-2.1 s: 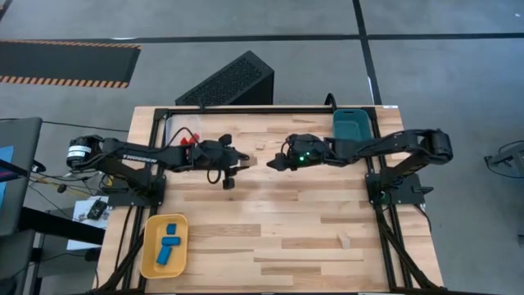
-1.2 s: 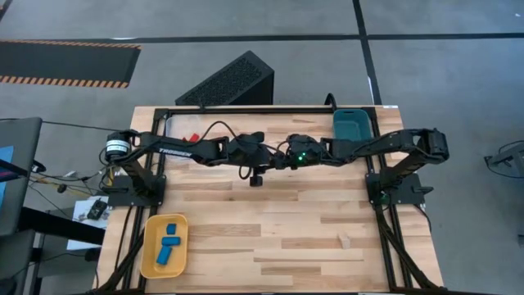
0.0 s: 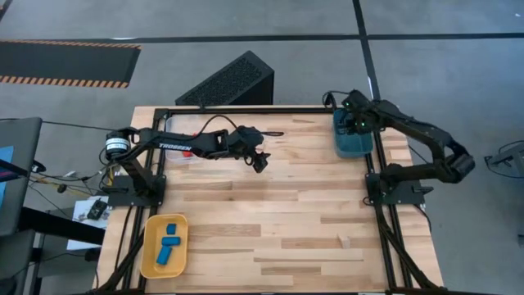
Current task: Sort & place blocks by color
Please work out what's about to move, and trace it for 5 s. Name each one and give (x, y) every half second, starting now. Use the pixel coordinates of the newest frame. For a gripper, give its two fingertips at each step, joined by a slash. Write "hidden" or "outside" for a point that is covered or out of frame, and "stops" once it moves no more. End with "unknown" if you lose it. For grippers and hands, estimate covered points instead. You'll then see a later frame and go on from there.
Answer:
robot's left gripper: (263, 143)/(270, 154) (259, 146)/(268, 155) (256, 151)/(264, 160) (247, 153)/(255, 164) (262, 138)/(263, 152) (256, 140)/(257, 152) (260, 136)/(261, 148) (262, 136)/(261, 149) (261, 138)/(259, 145) (257, 146)/(256, 151) (263, 141)/(262, 145)
robot's right gripper: (350, 131)/(356, 130) (343, 135)/(349, 135) (340, 134)/(349, 135) (335, 130)/(347, 132) (317, 147)/(326, 146) (309, 158)/(317, 155) (306, 163)/(314, 159) (305, 165)/(313, 161) stops

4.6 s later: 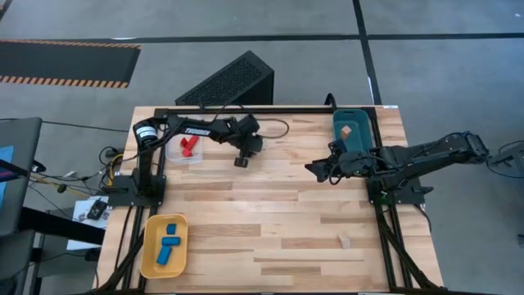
small wooden cube: hidden (260, 146) hidden (256, 144) hidden hidden hidden (279, 160) (285, 164) (284, 165) hidden
robot's left gripper: (257, 150)/(255, 155) (264, 137)/(264, 142) (262, 134)/(263, 142) (253, 141)/(253, 149) (253, 150)/(252, 158) (252, 151)/(251, 160) (257, 151)/(257, 156) (282, 158)/(280, 164) (287, 161)/(285, 168) (288, 160)/(286, 167) (285, 147)/(284, 161)
robot's right gripper: (304, 166)/(312, 163) (304, 166)/(312, 163) (304, 167)/(311, 165) (304, 167)/(311, 164) (304, 168)/(311, 165) (303, 170)/(310, 167) (300, 165)/(308, 166) (286, 167)/(293, 169) (283, 163)/(288, 164) (284, 161)/(286, 162) (304, 153)/(306, 154)

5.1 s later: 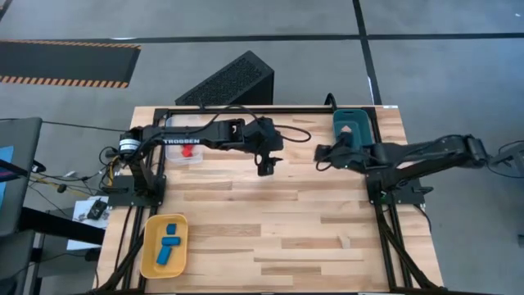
robot's left gripper: (281, 144)/(282, 159) (272, 143)/(275, 157) (268, 144)/(273, 158) (263, 141)/(271, 153) (270, 140)/(279, 153) (257, 171)/(265, 185) (278, 209)/(282, 225) (315, 215)/(318, 232) (345, 218)/(348, 234) (343, 226)/(342, 241) (340, 231)/(339, 246)
robot's right gripper: (314, 150)/(317, 151) (337, 144)/(340, 144) (343, 141)/(346, 141) (339, 142)/(345, 141) (336, 139)/(343, 138) (311, 157)/(316, 156) (311, 214)/(313, 210) (328, 200)/(328, 194) (345, 189)/(345, 183) stops

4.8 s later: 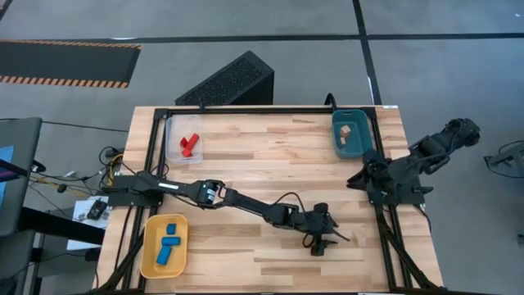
pale rectangular wooden block: (347, 237) (356, 239) (359, 237) (358, 234) (358, 230) hidden hidden hidden hidden (334, 171) (342, 164)
robot's left gripper: (337, 229)/(336, 244) (338, 226)/(338, 241) (335, 216)/(335, 232) (326, 205)/(329, 223) (317, 205)/(320, 222) (312, 209)/(315, 227) (307, 206)/(309, 217) (291, 208)/(292, 214) (278, 229)/(278, 230) (278, 200)/(278, 200) (274, 164)/(274, 164)
robot's right gripper: (347, 187)/(348, 183) (361, 202)/(363, 198) (370, 229)/(371, 226) (362, 240)/(371, 232) (354, 245)/(365, 237) (362, 247)/(372, 239) (373, 256)/(379, 243) (370, 251)/(373, 245) (332, 251)/(336, 246) (317, 203)/(319, 197) (337, 142)/(342, 139)

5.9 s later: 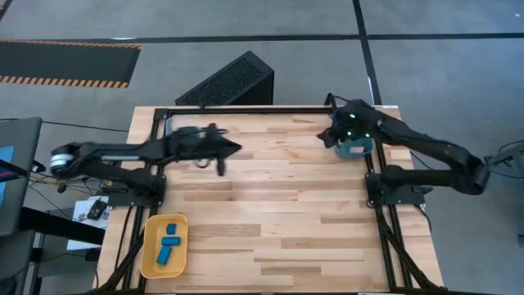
robot's left gripper: (245, 147)/(245, 147) (215, 155)/(215, 155) (207, 160)/(207, 160) (203, 163)/(203, 163) (205, 167)/(205, 167) (206, 169)/(206, 169) stops
robot's right gripper: (317, 137)/(325, 134) (306, 175)/(306, 174) (334, 171)/(334, 171) (337, 172)/(337, 172) (332, 177)/(332, 177) (329, 181)/(329, 179) stops

